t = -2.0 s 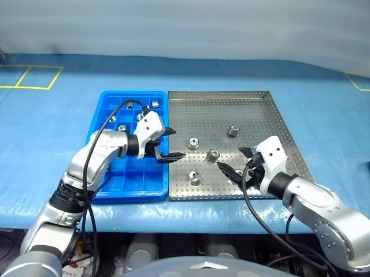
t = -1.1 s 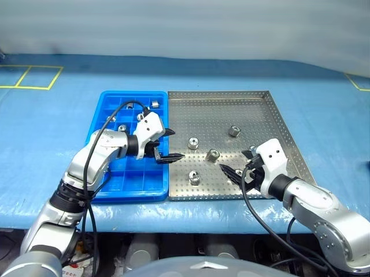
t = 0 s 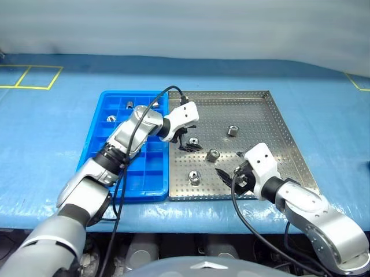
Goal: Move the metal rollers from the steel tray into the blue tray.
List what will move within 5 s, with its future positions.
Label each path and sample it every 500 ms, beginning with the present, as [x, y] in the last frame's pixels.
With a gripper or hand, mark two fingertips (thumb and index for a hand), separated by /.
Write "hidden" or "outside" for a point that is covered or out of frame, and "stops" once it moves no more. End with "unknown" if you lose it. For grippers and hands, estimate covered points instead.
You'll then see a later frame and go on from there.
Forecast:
metal roller: [194, 143] [192, 142] [187, 137] [153, 111] [122, 122] [115, 134] hidden hidden [97, 148] [99, 147] [104, 144]
metal roller: [213, 155] [211, 155] [210, 154] [214, 155] hidden hidden hidden [212, 155] [208, 153] [197, 148] [168, 136]
metal roller: [195, 178] [193, 177] [192, 177] [196, 178] [202, 178] [204, 178] [202, 178] [193, 177] [190, 177] [192, 177] [195, 178]
metal roller: [233, 130] [232, 130] [231, 130] [234, 132] [244, 135] [248, 136] [245, 135] [233, 131] [229, 129] [231, 130] [237, 132]
metal roller: hidden [251, 151] [250, 150] [256, 152] [265, 157] [267, 159] [263, 157] [252, 151] [248, 149] [250, 150] [255, 153]
left gripper: [196, 126]/[203, 148] [195, 133]/[201, 151] [190, 133]/[194, 142] [152, 106]/[163, 111] [118, 117]/[130, 119] [112, 127]/[126, 128] [136, 116]/[159, 123] [190, 125]/[203, 143] [207, 141]/[215, 155] [196, 141]/[204, 152] [165, 129]/[177, 138]
right gripper: [215, 168]/[236, 153] [216, 170]/[239, 156] [216, 168]/[240, 155] [198, 163]/[219, 146] [183, 165]/[200, 144] [181, 167]/[198, 146] [195, 169]/[215, 150] [214, 173]/[238, 160] [213, 173]/[238, 161] [206, 170]/[229, 156] [194, 167]/[214, 149]

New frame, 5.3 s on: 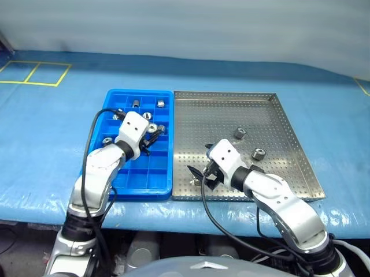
metal roller: [108, 142] hidden [120, 137] hidden hidden [99, 146] [98, 147] [97, 148] [97, 147] [110, 141] [132, 134]
metal roller: [151, 128] [135, 140] [131, 149] [131, 156] [125, 162] hidden hidden hidden hidden hidden [143, 155]
metal roller: [197, 179] [204, 179] [205, 180] [205, 179] [200, 178] [193, 177] [191, 177] [189, 171] [188, 143] [160, 138] [129, 152]
metal roller: [240, 133] [250, 137] [252, 138] [251, 137] [243, 134] [233, 131] [230, 130] [229, 129] [229, 130] [242, 134] [264, 144]
metal roller: [258, 154] [268, 159] [270, 161] [269, 160] [262, 156] [252, 151] [249, 149] [248, 149] [249, 149] [261, 156] [282, 169]
left gripper: [147, 122]/[161, 130] [128, 134]/[144, 141] [123, 142]/[139, 149] [130, 132]/[152, 143] [172, 127]/[186, 148] [194, 149]/[195, 175] [196, 164]/[192, 186] [194, 166]/[190, 182] [191, 135]/[195, 148] [158, 131]/[169, 140] [123, 145]/[138, 150]
right gripper: [187, 166]/[205, 145] [182, 167]/[197, 146] [181, 169]/[196, 147] [188, 171]/[205, 150] [210, 181]/[230, 163] [218, 187]/[241, 172] [219, 187]/[242, 172] [216, 184]/[239, 170] [207, 175]/[228, 157] [186, 172]/[201, 149] [165, 175]/[175, 147]

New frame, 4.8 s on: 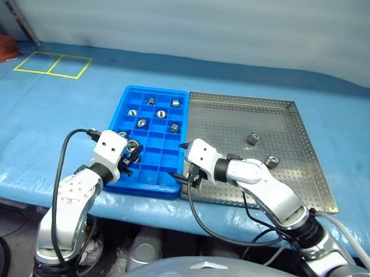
metal roller: [123, 136] [145, 130] [150, 129] hidden hidden [89, 152] [88, 153] [89, 153] [91, 151] [93, 150] [96, 148]
metal roller: [135, 156] [154, 152] [159, 151] [146, 152] hidden [108, 167] [107, 168] hidden hidden hidden hidden
metal roller: [132, 146] [123, 160] [132, 159] [117, 165] hidden [83, 192] [82, 193] [82, 193] [84, 191] [86, 189] [88, 187]
metal roller: [254, 138] [280, 152] [286, 156] [268, 146] [231, 131] [223, 128] [219, 131] [211, 140] [208, 149] [210, 150] [212, 152]
metal roller: hidden hidden hidden hidden [236, 175] [230, 172] [229, 172] [229, 171] [230, 171] [232, 173] [234, 175]
metal roller: [272, 162] [297, 179] [301, 185] [285, 171] [250, 151] [243, 147] [242, 146] hidden hidden hidden [248, 148]
left gripper: [127, 139]/[142, 145] [117, 154]/[132, 158] [123, 148]/[140, 152] [156, 111]/[176, 128] [201, 107]/[218, 123] [220, 115]/[235, 127] [214, 118]/[232, 129] [201, 121]/[216, 139] [192, 125]/[204, 147] [193, 134]/[205, 156] [193, 143]/[206, 166]
right gripper: [168, 173]/[178, 145] [161, 178]/[170, 149] [164, 179]/[175, 151] [195, 168]/[214, 147] [223, 168]/[249, 156] [229, 169]/[259, 159] [229, 167]/[259, 158] [229, 164]/[256, 160] [229, 163]/[251, 162] [228, 168]/[248, 167] [228, 174]/[245, 172]

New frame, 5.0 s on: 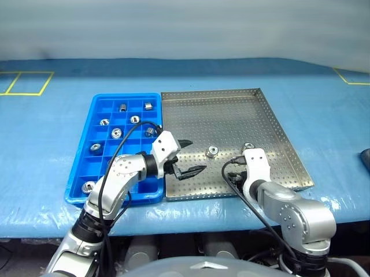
metal roller: [96, 148] [96, 148] [101, 145] [123, 136] [149, 129] [167, 126] [166, 126] [165, 126] [164, 126] [126, 134] [114, 140]
metal roller: hidden hidden hidden [136, 155] [159, 149] [176, 146] [175, 146] [174, 146] [172, 147] hidden hidden
metal roller: [88, 187] [89, 187] [89, 186] hidden [133, 160] [149, 155] [148, 155] [147, 155] [146, 156] hidden hidden
metal roller: [212, 152] [212, 151] [213, 152] hidden [260, 172] [276, 184] hidden hidden hidden [238, 162] [228, 157]
metal roller: [234, 175] [234, 161] [223, 136] [188, 124] [172, 127] [180, 130] [186, 132] [190, 136] [195, 139] hidden hidden
metal roller: [248, 148] hidden hidden [276, 164] [302, 185] [321, 202] [320, 201] [319, 200] [317, 199] hidden hidden
left gripper: [193, 143]/[206, 166] [180, 130]/[198, 149] [155, 117]/[179, 128] [118, 129]/[145, 137] [116, 143]/[142, 152] [127, 138]/[152, 150] [132, 138]/[157, 151] [136, 138]/[160, 152] [139, 138]/[162, 153] [168, 136]/[188, 154] [172, 137]/[191, 156]
right gripper: [228, 174]/[245, 172] [228, 160]/[242, 157] [218, 137]/[231, 131] [182, 127]/[194, 120] [166, 131]/[178, 122] [173, 134]/[186, 125] [181, 130]/[197, 122] [189, 127]/[208, 118] [196, 123]/[219, 114] [243, 142]/[268, 141] [245, 146]/[268, 146]

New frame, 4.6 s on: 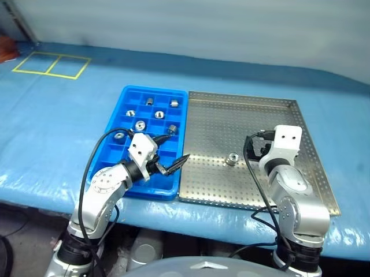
metal roller: [120, 137] [113, 140] [106, 143] [103, 144] [103, 144] hidden [125, 136] [129, 134] [120, 137] [106, 143] hidden
metal roller: hidden hidden [120, 161] [120, 161] [120, 161] hidden [138, 154] [142, 153] [142, 153] hidden hidden
metal roller: [232, 159] [226, 157] [220, 155] [218, 154] [220, 155] [224, 157] hidden [242, 163] [234, 160] [221, 155] [215, 151]
metal roller: hidden hidden hidden hidden hidden [150, 143] [160, 141] [164, 140] [156, 142] [145, 144] [146, 144]
metal roller: hidden hidden [256, 153] [254, 152] [237, 141] [199, 127] [178, 143] [174, 155] [169, 161] [158, 162] [159, 162]
left gripper: [171, 136]/[190, 154] [172, 138]/[191, 156] [174, 139]/[192, 158] [174, 139]/[193, 158] [163, 137]/[183, 154] [136, 134]/[159, 147] [128, 135]/[151, 149] [135, 136]/[157, 150] [150, 135]/[171, 152] [162, 134]/[181, 153] [153, 133]/[173, 150]
right gripper: [246, 144]/[269, 144] [244, 147]/[268, 147] [243, 149]/[266, 149] [244, 151]/[262, 151] [231, 142]/[245, 140] [194, 130]/[206, 123] [174, 148]/[185, 138] [172, 155]/[187, 145] [193, 150]/[214, 144] [212, 148]/[234, 148] [206, 151]/[222, 148]

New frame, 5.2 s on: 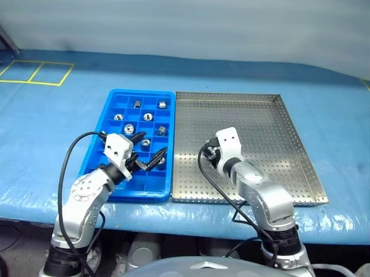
metal roller: hidden hidden [135, 132] [131, 133] [124, 136] [122, 136] [120, 137] [118, 138] stops
metal roller: hidden hidden [147, 151] [144, 152] [137, 155] [134, 152] [131, 150] [128, 145] [215, 115] hidden hidden
metal roller: hidden hidden [120, 166] [117, 168] [110, 174] hidden hidden hidden [104, 177] stops
metal roller: [212, 149] [183, 158] [160, 167] [153, 172] [147, 180] [146, 181] [145, 181] [142, 181] stops
metal roller: [146, 144] [158, 141] [170, 140] [166, 140] [159, 141] hidden hidden hidden [152, 143] stops
metal roller: [161, 162] hidden hidden hidden [172, 160] hidden hidden hidden [239, 121] hidden hidden
left gripper: [146, 132]/[167, 147] [123, 134]/[148, 146] [107, 134]/[134, 145] [116, 129]/[142, 142] [125, 126]/[149, 140] [124, 127]/[148, 141] [124, 128]/[148, 141] [124, 128]/[148, 142] [124, 127]/[148, 141] [124, 125]/[148, 139] [125, 123]/[148, 137]
right gripper: [205, 152]/[219, 146] [177, 162]/[189, 153] [153, 173]/[165, 161] [157, 174]/[175, 158] [162, 175]/[182, 156] [163, 176]/[183, 156] [165, 176]/[184, 156] [165, 176]/[185, 157] [162, 179]/[181, 159] stops
human right hand: outside outside outside outside [247, 125]/[239, 119] [203, 135]/[195, 129] [159, 145]/[150, 138] [130, 148]/[123, 141] [216, 106]/[205, 113] outside outside

